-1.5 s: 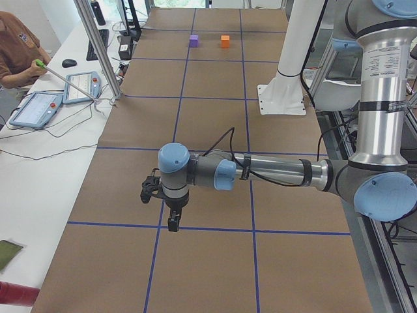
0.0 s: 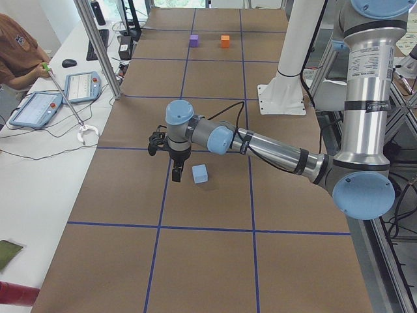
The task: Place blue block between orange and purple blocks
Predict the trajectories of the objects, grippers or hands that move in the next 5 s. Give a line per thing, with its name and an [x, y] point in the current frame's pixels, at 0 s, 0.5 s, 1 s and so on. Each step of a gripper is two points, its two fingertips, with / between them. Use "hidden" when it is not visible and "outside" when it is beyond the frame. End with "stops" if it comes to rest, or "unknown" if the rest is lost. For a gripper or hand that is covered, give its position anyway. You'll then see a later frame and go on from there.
light blue block: [200, 173] [200, 173] [200, 173] [200, 173] [200, 165] [201, 145] [202, 125] [201, 107] [201, 89] [199, 92] [199, 93]
robot's left gripper: [177, 182]/[182, 163] [190, 171]/[188, 155] [198, 174]/[196, 159] [200, 181]/[199, 167] [201, 181]/[200, 171] [200, 168]/[200, 159] [201, 128]/[200, 121] [205, 101]/[205, 95] [200, 93]/[200, 88] [199, 96]/[200, 90] [200, 97]/[201, 91]

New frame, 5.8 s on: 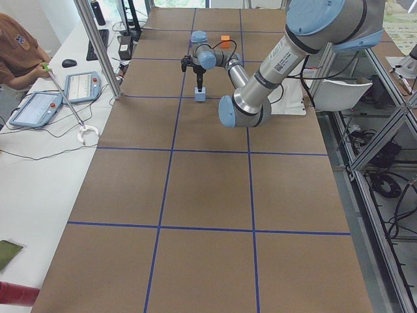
light blue block: [200, 94] [200, 94] [200, 94] hidden hidden hidden hidden hidden [197, 61] [200, 49] [203, 33]
robot's left gripper: [199, 92]/[199, 82] [192, 97]/[194, 87] [186, 122]/[191, 111] [176, 150]/[186, 137] [171, 163]/[182, 149] stops
robot's right gripper: outside outside [194, 26]/[195, 19] [197, 60]/[198, 52] [196, 83]/[197, 74] [197, 93]/[197, 83] [199, 97]/[199, 88] [199, 97]/[199, 91] [196, 76]/[197, 71] [199, 41]/[200, 36] [203, 33]/[203, 29]

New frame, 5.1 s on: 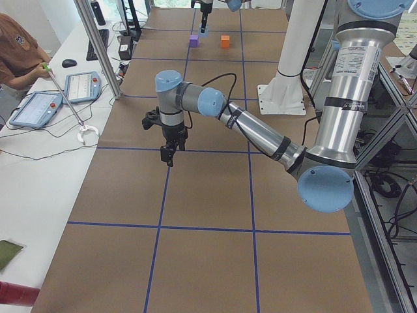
light blue block: [203, 31] [205, 34] [207, 38] [209, 41] stops
robot's left gripper: [171, 166]/[182, 152] [171, 166]/[182, 151] [170, 165]/[182, 151] [170, 165]/[182, 151] [170, 165]/[182, 151] [170, 165]/[182, 151] [170, 163]/[182, 149] [170, 165]/[182, 151] [168, 198]/[179, 178] [171, 236]/[181, 214] [171, 243]/[180, 219]
robot's right gripper: [203, 33]/[204, 29] [205, 37]/[206, 33] [207, 39]/[207, 35] [209, 42]/[209, 39] [209, 43]/[209, 39] [209, 43]/[209, 36] [207, 39]/[207, 33] [204, 18]/[204, 13] [210, 0]/outside [214, 0]/outside [214, 2]/outside

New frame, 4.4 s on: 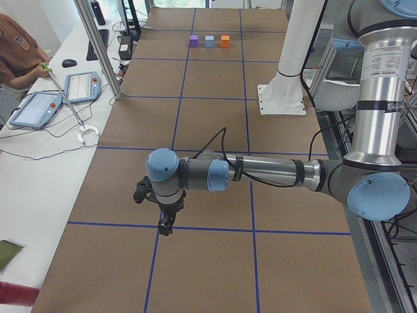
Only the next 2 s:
robot's left gripper: [170, 230]/[180, 207] [171, 243]/[180, 220] [170, 239]/[178, 216] stops

